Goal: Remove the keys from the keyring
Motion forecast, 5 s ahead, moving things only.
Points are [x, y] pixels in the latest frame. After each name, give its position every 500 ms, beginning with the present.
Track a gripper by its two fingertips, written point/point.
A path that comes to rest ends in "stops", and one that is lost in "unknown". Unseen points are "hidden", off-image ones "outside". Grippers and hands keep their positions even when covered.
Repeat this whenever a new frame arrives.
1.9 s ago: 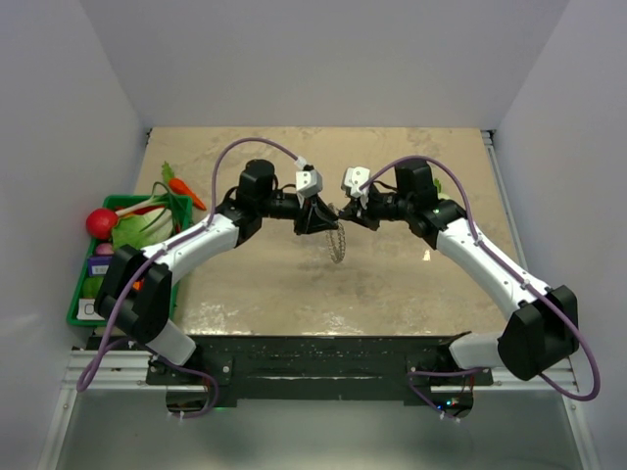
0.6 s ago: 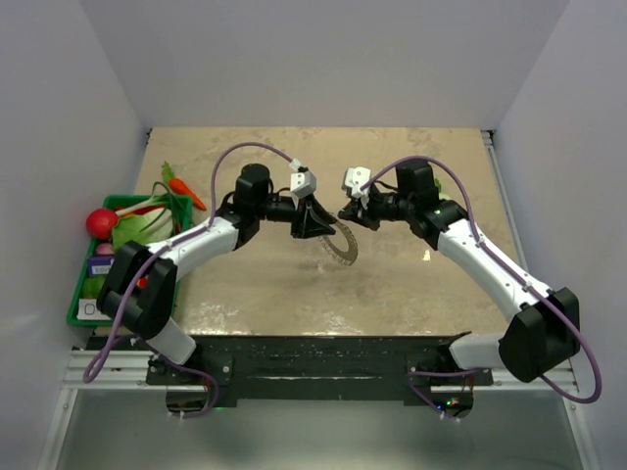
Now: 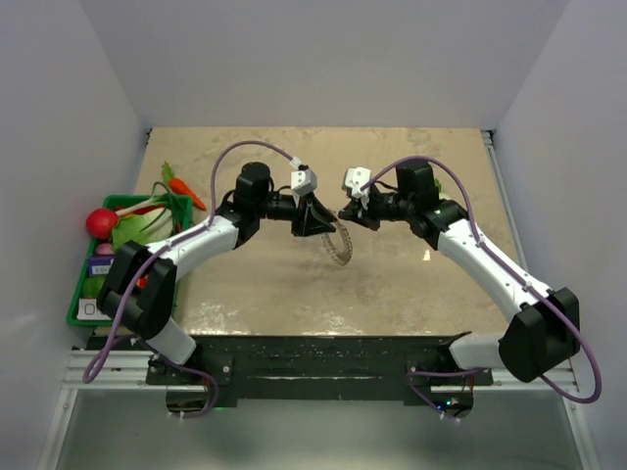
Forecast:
large metal keyring disc with small loops: [336, 239] [338, 241] [340, 240] [337, 241] [336, 242] [335, 241] [334, 241] [332, 249] [330, 251] [329, 248] [328, 246]
robot's right gripper: [339, 215]/[339, 214] [339, 215]/[339, 214] [339, 217]/[340, 216] [339, 218]/[339, 217] [340, 221]/[341, 216] [342, 223]/[344, 214] [340, 236]/[340, 228] [340, 224]/[341, 218] [338, 232]/[338, 227] [338, 237]/[337, 230] [332, 238]/[331, 226]

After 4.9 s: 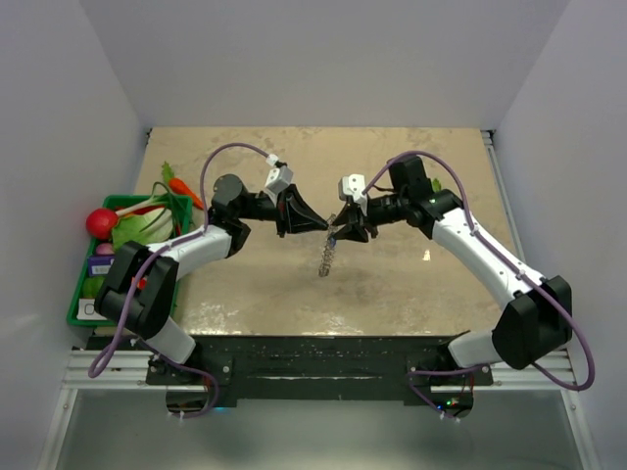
small blue-headed key: [332, 242] [331, 240] [330, 237] [329, 233] [331, 229] [333, 225] [335, 222] [334, 219] [334, 218] [335, 217] [336, 213]
robot's right gripper: [332, 237]/[331, 226] [331, 244]/[329, 232] [327, 244]/[327, 237] [326, 238]/[326, 238] [329, 233]/[329, 232] [331, 229]/[331, 229] [335, 223]/[335, 223] [334, 222]/[334, 221] [333, 218]/[333, 218] stops

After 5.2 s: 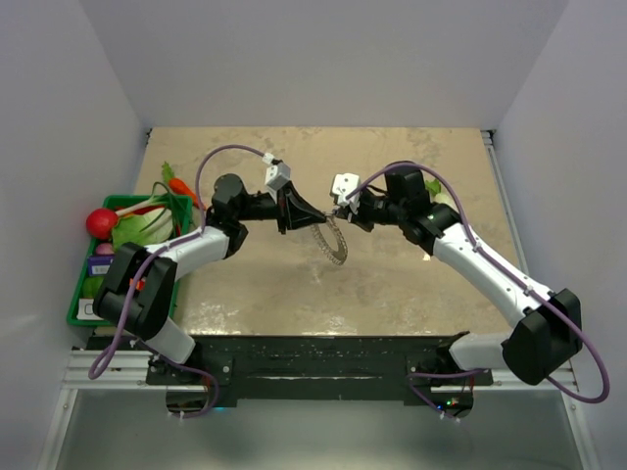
large metal keyring disc with small loops: [329, 240] [326, 233] [324, 224] [320, 224] [318, 224] [316, 223] [316, 223] [315, 220] [316, 219] [318, 217] [320, 223]
robot's left gripper: [325, 218]/[325, 218] [325, 211]/[325, 211] [321, 200]/[321, 200] [314, 196]/[314, 196] [313, 196]/[313, 196] [313, 196]/[313, 196] [313, 196]/[313, 196] [311, 193]/[311, 193] [310, 191]/[310, 191] [315, 195]/[315, 195] [318, 196]/[318, 196]
robot's right gripper: [337, 213]/[337, 212] [337, 204]/[337, 204] [337, 199]/[337, 199] [331, 203]/[331, 203] [326, 207]/[326, 207] [324, 206]/[324, 206] [322, 208]/[322, 208] [323, 205]/[323, 204] [326, 195]/[326, 195] stops

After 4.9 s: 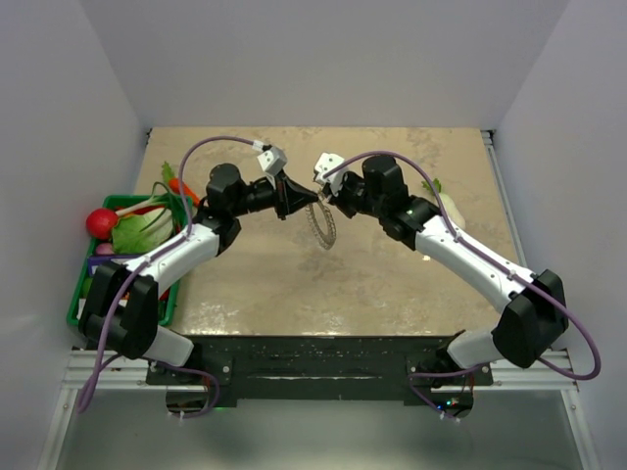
large metal keyring disc with small loops: [320, 222] [321, 225] [324, 225] [327, 236] [322, 244] [325, 246] [328, 242] [324, 252] [324, 252] [323, 255] [322, 258]
robot's left gripper: [318, 196]/[318, 196] [319, 198]/[319, 198] [322, 201]/[322, 201] [324, 208]/[324, 208] [324, 216]/[324, 216] [324, 219]/[324, 219] [324, 218]/[324, 218] [323, 227]/[323, 227] [322, 234]/[322, 234] stops
robot's right gripper: [327, 193]/[327, 193] [328, 195]/[328, 195] [329, 197]/[329, 197] [328, 201]/[328, 200] [323, 209]/[323, 197] [322, 209]/[324, 188] [326, 203]/[330, 179] [323, 195]/[330, 169] [344, 208]/[350, 187] [336, 244]/[337, 222] [330, 239]/[331, 222]

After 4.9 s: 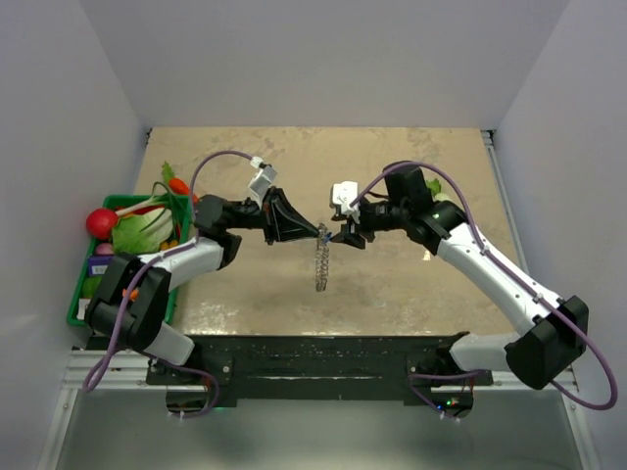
large metal keyring disc with small loops: [322, 258] [318, 258] [322, 247] [332, 247] [341, 248] [343, 246] [336, 242] [334, 241] [338, 231] stops
small blue-headed key: [328, 237] [326, 235] [328, 230] [333, 230] [337, 230] [338, 229] [334, 226] [334, 222] [336, 214] hidden hidden
robot's left gripper: [319, 231]/[319, 231] [318, 230]/[318, 230] [317, 225]/[317, 225] [317, 221]/[317, 221] [316, 217]/[316, 217] [314, 214]/[314, 215] [322, 224]/[321, 234] [328, 230]/[325, 243] [339, 236]/[336, 248] [340, 229]/[340, 236] [337, 220]/[338, 230]
robot's right gripper: [331, 239]/[332, 220] [325, 238]/[325, 233] [329, 230]/[329, 230] [333, 221]/[333, 221] [342, 212]/[342, 212] [349, 224]/[349, 224] [344, 216]/[344, 216] [345, 213]/[345, 213] [347, 204]/[347, 204] stops

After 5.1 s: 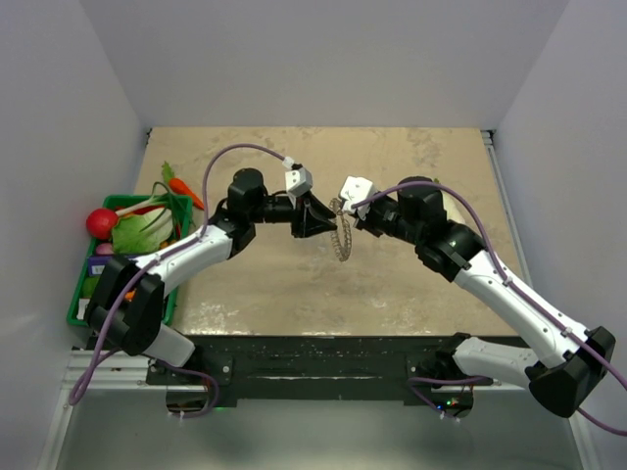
large metal keyring disc with small loops: [340, 230] [339, 236] [341, 234] [338, 234] [335, 235] [334, 237] [338, 234] [334, 231] [333, 233] [332, 233] [329, 238]
robot's left gripper: [335, 215]/[337, 225] [332, 205]/[334, 215] [333, 206]/[335, 217] [334, 207]/[337, 221] [333, 208]/[336, 221] [334, 212]/[336, 223] [337, 219]/[337, 219] [328, 211]/[328, 211] [326, 209]/[326, 209] stops
robot's right gripper: [349, 206]/[349, 206] [349, 209]/[349, 209] [348, 209]/[348, 209] [346, 210]/[346, 210] [345, 210]/[345, 210] [345, 210]/[345, 210] [346, 209]/[346, 209] [347, 207]/[347, 207] [344, 210]/[344, 210] [342, 216]/[342, 216] [339, 222]/[339, 222]

